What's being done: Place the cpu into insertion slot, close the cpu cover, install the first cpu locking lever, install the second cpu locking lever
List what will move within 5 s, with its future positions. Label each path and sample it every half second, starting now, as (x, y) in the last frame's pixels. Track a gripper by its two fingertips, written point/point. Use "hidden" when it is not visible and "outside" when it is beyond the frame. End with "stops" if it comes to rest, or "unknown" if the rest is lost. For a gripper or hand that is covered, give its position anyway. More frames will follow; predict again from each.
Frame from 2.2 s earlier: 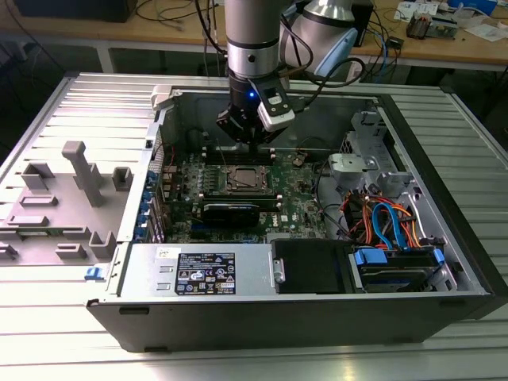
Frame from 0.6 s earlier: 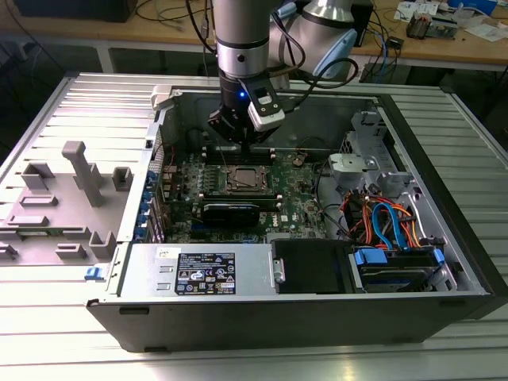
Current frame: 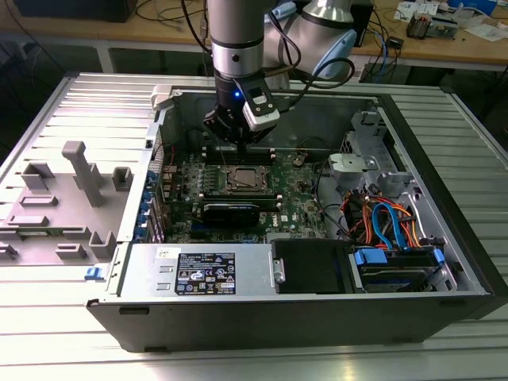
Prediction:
gripper: (242, 157)/(242, 157) (241, 157)/(240, 157) (239, 158)/(239, 158) (234, 158)/(233, 158) (227, 158)/(227, 158) (220, 158)/(220, 158) (216, 158)/(216, 158) (216, 158)/(215, 158) (214, 157)/(213, 157) stops

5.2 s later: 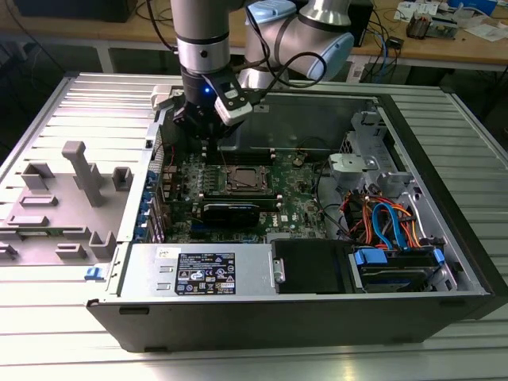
metal cpu locking lever: (222, 154) (222, 154) (222, 154) (223, 154) (225, 154) (228, 153) (241, 158) stops
gripper: (214, 153)/(213, 153) (213, 152)/(212, 152) (213, 150)/(212, 150) (214, 149)/(214, 149) (219, 148)/(218, 148) (223, 149)/(223, 149) (229, 150)/(228, 150) stops

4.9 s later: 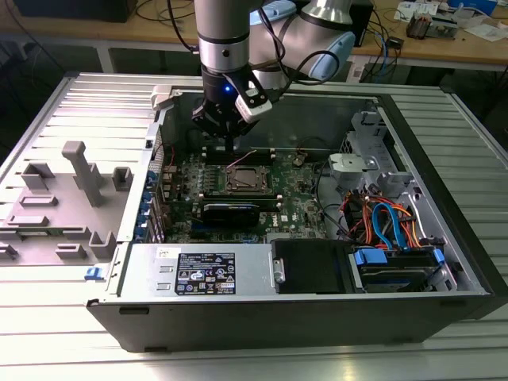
gripper: (229, 151)/(229, 151) (230, 151)/(230, 151) (231, 151)/(231, 151) (234, 151)/(234, 151) (236, 153)/(236, 153) (237, 155)/(237, 155) (238, 157)/(238, 157) (240, 158)/(240, 158) (241, 159)/(241, 159) (245, 160)/(245, 160) (249, 161)/(249, 161)

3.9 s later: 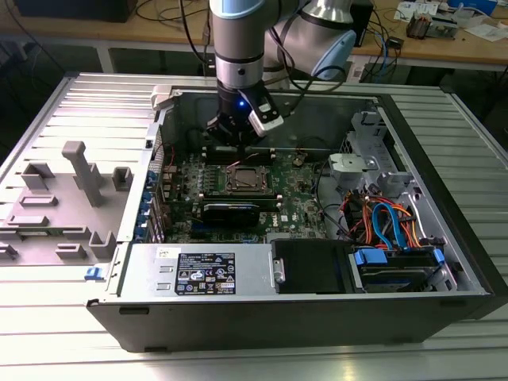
gripper: (241, 158)/(240, 158) (244, 160)/(244, 160) (248, 161)/(248, 161) (252, 162)/(252, 162) stops

